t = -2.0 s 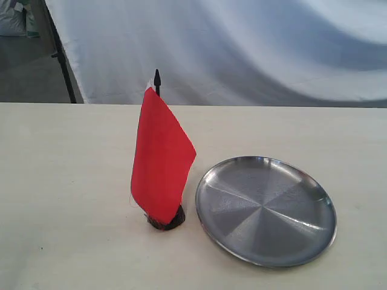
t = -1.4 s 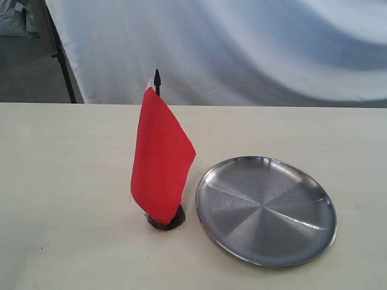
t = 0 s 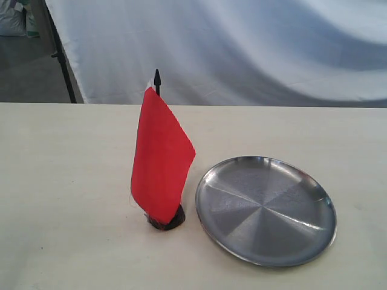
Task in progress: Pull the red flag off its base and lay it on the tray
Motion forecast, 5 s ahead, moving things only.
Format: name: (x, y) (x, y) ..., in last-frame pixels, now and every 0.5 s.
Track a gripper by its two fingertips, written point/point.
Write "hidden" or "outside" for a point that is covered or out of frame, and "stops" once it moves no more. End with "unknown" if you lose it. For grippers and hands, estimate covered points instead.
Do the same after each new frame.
red flag on black stick: (161, 155) (161, 155) (161, 155) (161, 155) (161, 155) (160, 155) (160, 155) (161, 155) (160, 149) (159, 144) (158, 140)
robot's right gripper: outside outside (376, 176)/(376, 176) (348, 168)/(348, 168) (210, 126)/(210, 126) (159, 138)/(207, 126) (136, 139)/(182, 124) (158, 142)/(159, 141) (153, 142)/(163, 138) (147, 139)/(167, 131) (156, 132)/(162, 130)

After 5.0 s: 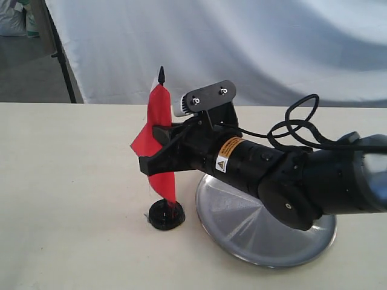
red flag on black stick: (158, 140) (155, 81) (250, 120) (265, 187) (273, 202) (279, 211) (282, 216) stops
robot's right gripper: (156, 132)/(162, 130) (158, 73)/(163, 71) (240, 105)/(245, 102) (256, 171)/(258, 167) (265, 191)/(267, 186) (260, 198)/(275, 171) (212, 83)/(212, 83) (277, 25)/(277, 25) outside outside outside

